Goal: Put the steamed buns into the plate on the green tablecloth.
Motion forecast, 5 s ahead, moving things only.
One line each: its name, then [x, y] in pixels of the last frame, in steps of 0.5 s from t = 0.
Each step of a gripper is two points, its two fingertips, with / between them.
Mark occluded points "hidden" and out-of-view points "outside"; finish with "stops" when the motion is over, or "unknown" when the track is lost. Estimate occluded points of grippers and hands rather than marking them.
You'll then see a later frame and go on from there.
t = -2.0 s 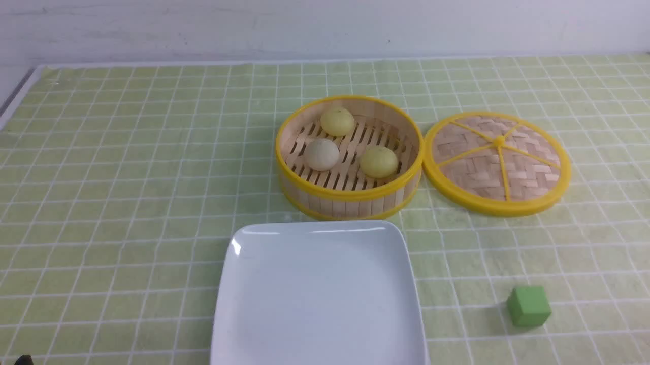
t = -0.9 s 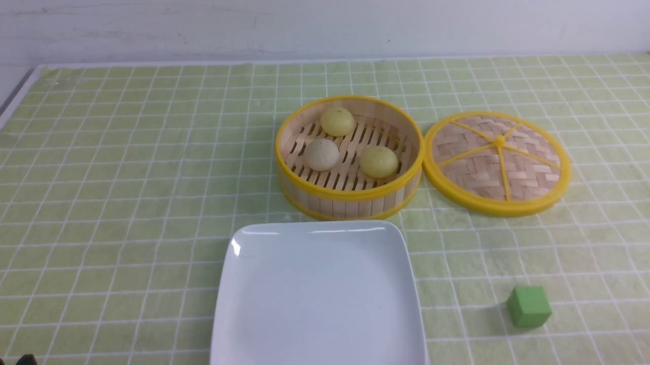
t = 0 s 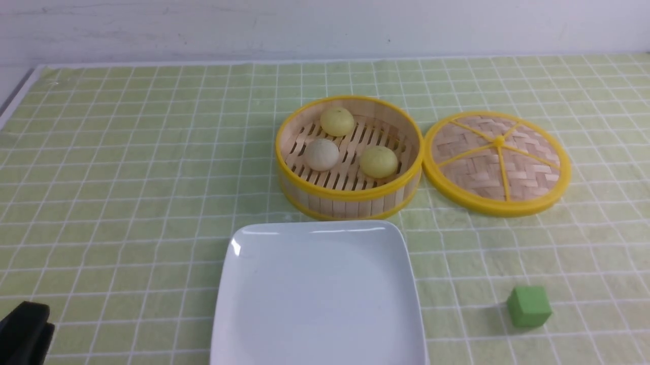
yellow steamed bun: [379, 161] [379, 161] [379, 161] [379, 161] [379, 166] [382, 201] [373, 258] [371, 273] stops
white steamed bun: [322, 154] [322, 154] [322, 154] [322, 154] [322, 154] [322, 154] [322, 154] [322, 154] [322, 154] [322, 154] [316, 171]
robot's left gripper: [42, 328]/[37, 311] [68, 307]/[68, 307] [150, 331]/[150, 331] [140, 316]/[149, 313] [134, 310]/[154, 304] [132, 305]/[153, 299] [130, 298]/[151, 292] [129, 289]/[149, 283] [195, 191]/[195, 191] [292, 130]/[319, 130] [308, 154]/[332, 152]
robot's right gripper: outside outside [490, 220]/[503, 220] [381, 155]/[407, 147] [381, 152]/[383, 151] [374, 210]/[376, 209] [349, 271]/[379, 255] [477, 161]/[480, 159] [634, 298]/[635, 298] [618, 317]/[619, 316] [617, 317]/[619, 315]

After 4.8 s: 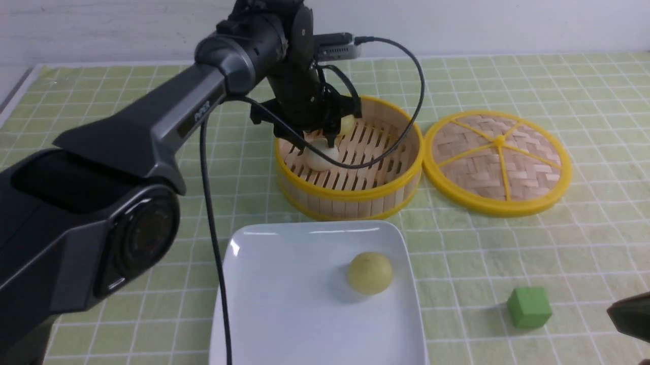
white steamed bun: [322, 154] [305, 204] [289, 254] [273, 270] [277, 271] [278, 270] [277, 270] [277, 270] [277, 270] hidden hidden
yellow steamed bun: [337, 121] [337, 121] [337, 121] [337, 121] [337, 121] [337, 121] [336, 122] hidden [333, 32] [304, 148] [272, 277]
robot's left gripper: [305, 142]/[333, 141] [322, 112]/[324, 112] [280, 210]/[284, 210] [271, 231]/[310, 236] [323, 108]/[324, 107] [323, 116]/[346, 114] [317, 135]/[342, 136] [331, 136]/[333, 136] [329, 70]/[330, 70] outside [259, 296]/[261, 296]

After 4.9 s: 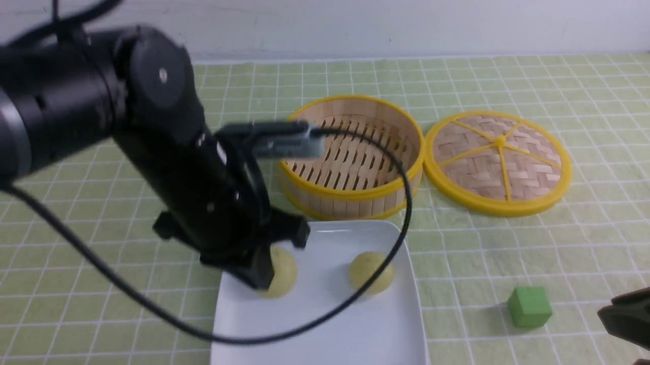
yellow steamed bun: [273, 273] [266, 307] [263, 319] [261, 320] stops
robot's left gripper: [265, 266]/[268, 266] [257, 318]/[261, 319] [246, 302]/[281, 305] [260, 289]/[276, 291] [271, 286]/[271, 286] [268, 287]/[269, 287] [255, 265]/[255, 265] [152, 221]/[153, 221] [104, 301]/[104, 301] [123, 289]/[124, 290] [77, 301]/[79, 301]
robot's right gripper: [606, 321]/[619, 311] [608, 317]/[621, 307] outside outside outside outside outside outside stops

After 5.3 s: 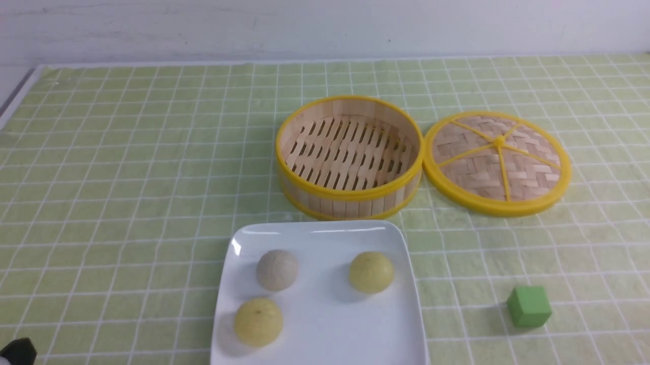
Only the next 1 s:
robot's left gripper: [21, 349]/[24, 349] outside outside

